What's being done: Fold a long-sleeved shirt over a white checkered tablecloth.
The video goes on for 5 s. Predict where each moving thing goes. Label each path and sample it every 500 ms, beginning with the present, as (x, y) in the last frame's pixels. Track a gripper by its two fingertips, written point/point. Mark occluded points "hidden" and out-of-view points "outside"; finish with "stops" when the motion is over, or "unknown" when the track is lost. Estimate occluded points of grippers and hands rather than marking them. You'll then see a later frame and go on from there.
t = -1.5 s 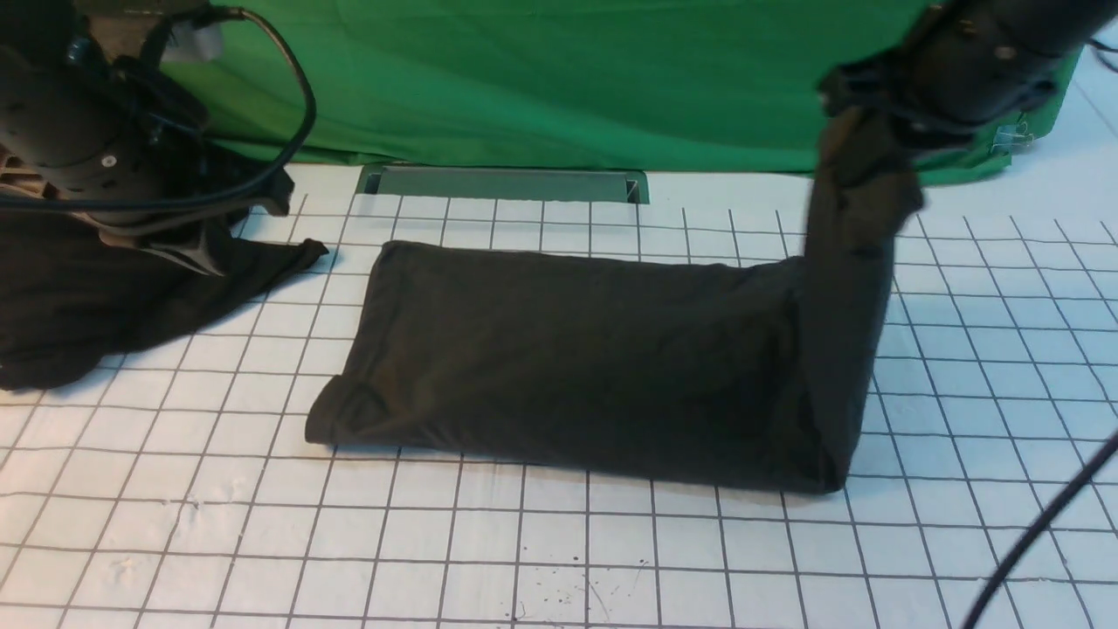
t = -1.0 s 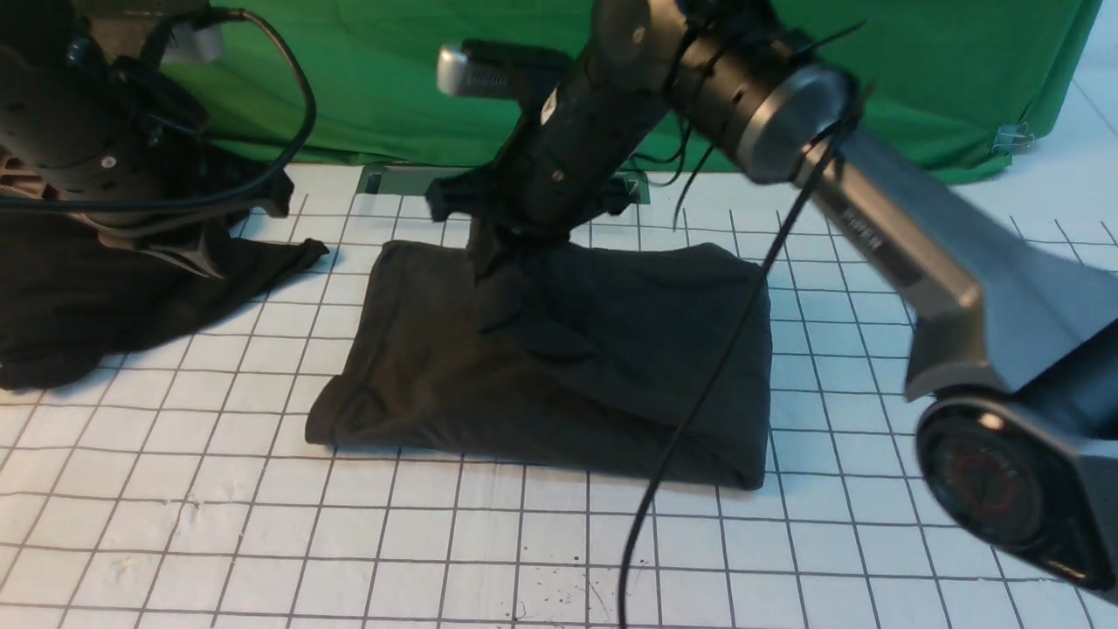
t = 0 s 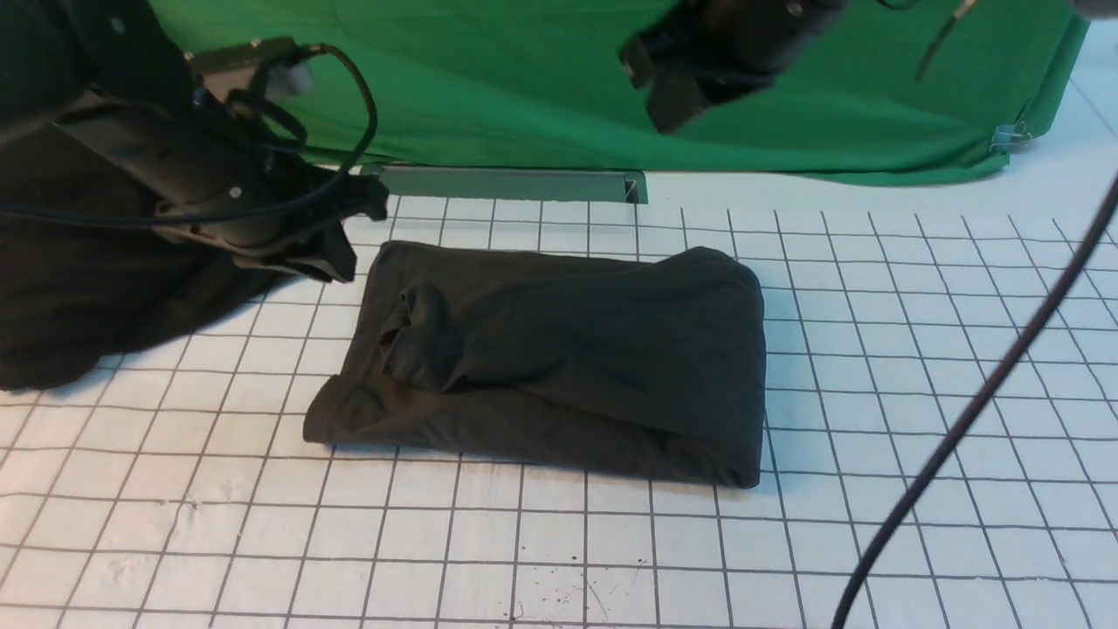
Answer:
dark long-sleeved shirt: (556, 363) (551, 363) (547, 362) (542, 362) (538, 362) (537, 364) (535, 367) stops
robot's left gripper: (333, 265)/(346, 264) (392, 342)/(440, 335) (374, 297)/(376, 297) (335, 340)/(356, 341) (284, 280)/(332, 282) (465, 316)/(465, 316) (387, 441)/(387, 441) (473, 327)/(473, 327) (499, 438)/(499, 438) (438, 341)/(438, 341) (438, 445)/(438, 445)
robot's right gripper: (656, 112)/(657, 112) (758, 330)/(759, 329) (755, 336)/(756, 335) (746, 333)/(748, 332) (748, 340)/(753, 338) (670, 346)/(674, 345) (708, 489)/(708, 489) (713, 377)/(713, 377) (738, 400)/(738, 400) (1035, 122)/(1035, 122) outside

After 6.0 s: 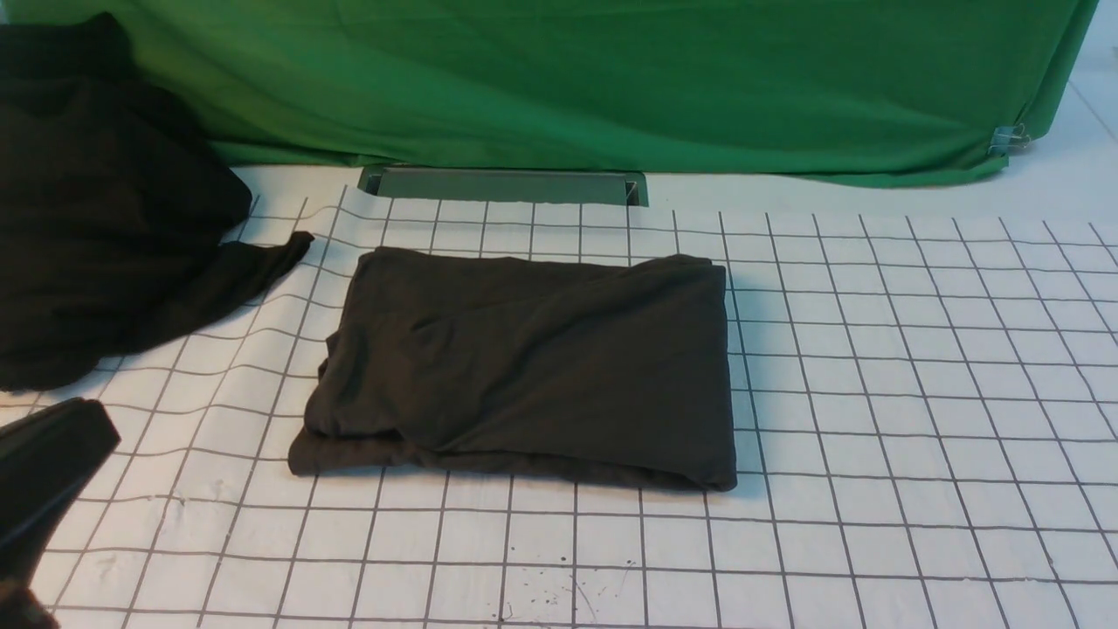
robot's left gripper: (88, 417)/(88, 417) (52, 417)/(53, 417) (8, 444)/(10, 444) (24, 578)/(26, 578) stops

